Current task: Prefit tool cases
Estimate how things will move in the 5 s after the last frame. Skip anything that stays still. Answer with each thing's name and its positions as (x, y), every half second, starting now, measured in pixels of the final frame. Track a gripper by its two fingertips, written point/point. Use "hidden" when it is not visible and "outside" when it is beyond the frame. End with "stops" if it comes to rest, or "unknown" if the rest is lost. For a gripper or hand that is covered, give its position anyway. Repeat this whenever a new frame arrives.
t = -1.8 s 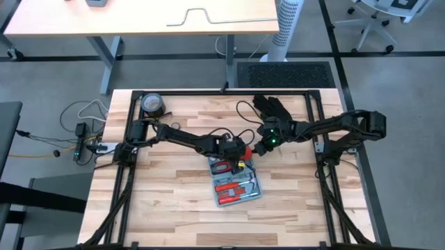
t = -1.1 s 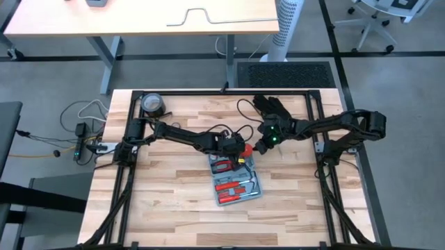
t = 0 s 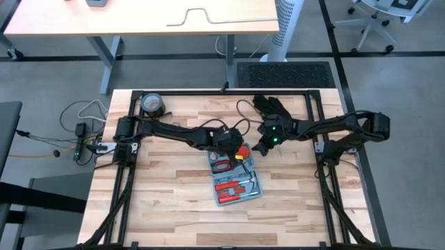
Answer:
left gripper: (232, 167)/(241, 162) (211, 167)/(218, 162) (208, 171)/(213, 168) (203, 184)/(209, 177) (193, 187)/(205, 171) (192, 185)/(204, 166) (196, 182)/(203, 170) (200, 172)/(206, 164) (195, 169)/(203, 159) (194, 157)/(204, 143) (197, 147)/(206, 133)
right gripper: (252, 149)/(263, 156) (248, 148)/(257, 156) (246, 155)/(253, 163) (231, 150)/(236, 152) (227, 159)/(232, 161) (229, 160)/(233, 162) (251, 158)/(258, 165) (252, 159)/(258, 167) (251, 158)/(258, 166) (250, 151)/(255, 155) (241, 145)/(243, 147)

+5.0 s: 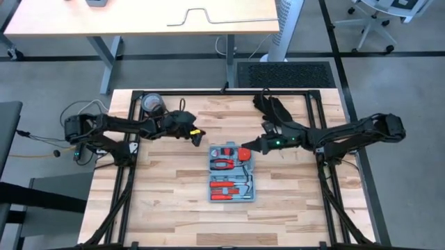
left gripper: (197, 147)/(206, 133) (192, 147)/(207, 134) (191, 147)/(207, 134) (191, 148)/(208, 135) (191, 148)/(208, 135) (191, 148)/(207, 135) (191, 149)/(207, 135) (191, 149)/(207, 135) (188, 150)/(207, 139) stops
right gripper: (241, 145)/(243, 147) (241, 134)/(243, 136) (240, 131)/(242, 133) (238, 130)/(240, 132) (237, 132)/(239, 134) (236, 135)/(238, 137) (235, 138)/(237, 140) (235, 136)/(237, 139) (229, 150)/(232, 152) (226, 150)/(228, 152) (224, 146)/(226, 148)

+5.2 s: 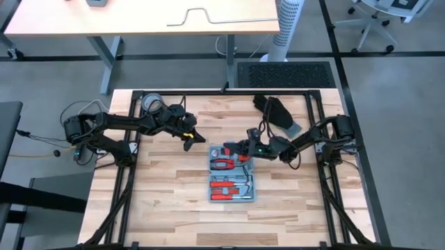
left gripper: (186, 151)/(206, 141) (186, 151)/(205, 141) (186, 151)/(203, 140) (181, 152)/(194, 142) (175, 152)/(186, 144) (176, 149)/(185, 142) (181, 142)/(191, 137) (181, 141)/(190, 135) (181, 140)/(190, 134) (182, 141)/(190, 135) (183, 147)/(192, 140)
right gripper: (223, 144)/(225, 147) (224, 146)/(226, 148) (226, 150)/(228, 152) (234, 150)/(237, 152) (243, 149)/(246, 152) (246, 147)/(249, 149) (246, 142)/(249, 144) stops

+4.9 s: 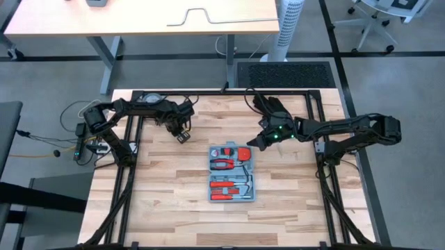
left gripper: (181, 143)/(190, 137) (192, 158)/(200, 152) (208, 165)/(215, 160) (213, 170)/(220, 165) (213, 167)/(221, 162) (213, 167)/(222, 162) (211, 167)/(220, 161) (210, 167)/(219, 161) (210, 167)/(219, 161) (211, 157)/(227, 150) (216, 154)/(230, 148)

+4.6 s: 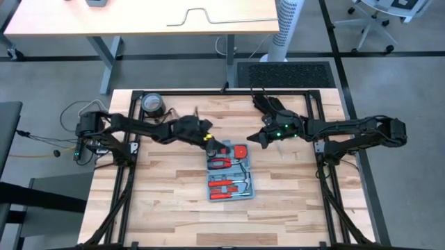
left gripper: (211, 155)/(229, 148) (217, 154)/(231, 148) (222, 153)/(232, 148) (224, 144)/(230, 142) (224, 149)/(229, 147) (214, 167)/(222, 151) (212, 164)/(224, 153) (207, 161)/(217, 156) (196, 168)/(202, 162) (192, 175)/(199, 168) (191, 181)/(197, 172)
right gripper: (246, 138)/(249, 140) (243, 134)/(245, 136) (240, 130)/(242, 132) (241, 127)/(243, 129) (243, 141)/(246, 143) (244, 141)/(247, 143) (244, 141)/(247, 143) (244, 146)/(249, 150) (240, 155)/(247, 162) (239, 159)/(245, 167) (248, 161)/(255, 170)

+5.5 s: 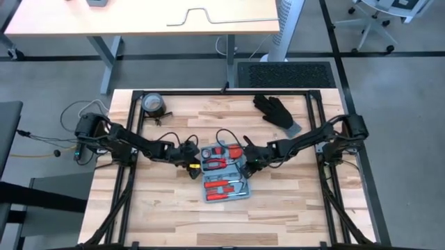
blue-grey open tool case: (225, 173) (223, 171) (223, 171) (223, 171) (223, 171) (223, 171) (223, 171) (223, 171) (221, 173) (217, 177) (217, 179)
red tape measure: (235, 151) (234, 151) (234, 151) (234, 151) (234, 151) (234, 151) (234, 151) (234, 151) (230, 151) (221, 152) (217, 154)
small black tape roll: (206, 153) (206, 150) (206, 150) (206, 150) (206, 150) (206, 150) (206, 150) (206, 150) (201, 155) (194, 165) (192, 170)
left gripper: (193, 179)/(200, 172) (189, 174)/(197, 166) (188, 167)/(199, 156) (188, 162)/(201, 149) (188, 162)/(201, 149) (189, 156)/(202, 143) (193, 147)/(208, 137) (196, 146)/(212, 141) (186, 146)/(203, 147) (176, 149)/(193, 156) (176, 150)/(192, 156)
right gripper: (241, 169)/(247, 178) (241, 166)/(248, 175) (231, 151)/(235, 157) (219, 144)/(222, 146) (216, 147)/(218, 149) (229, 159)/(232, 162) (245, 185)/(250, 188) (242, 201)/(247, 205) (232, 201)/(237, 209) (232, 195)/(236, 204) (243, 188)/(245, 198)

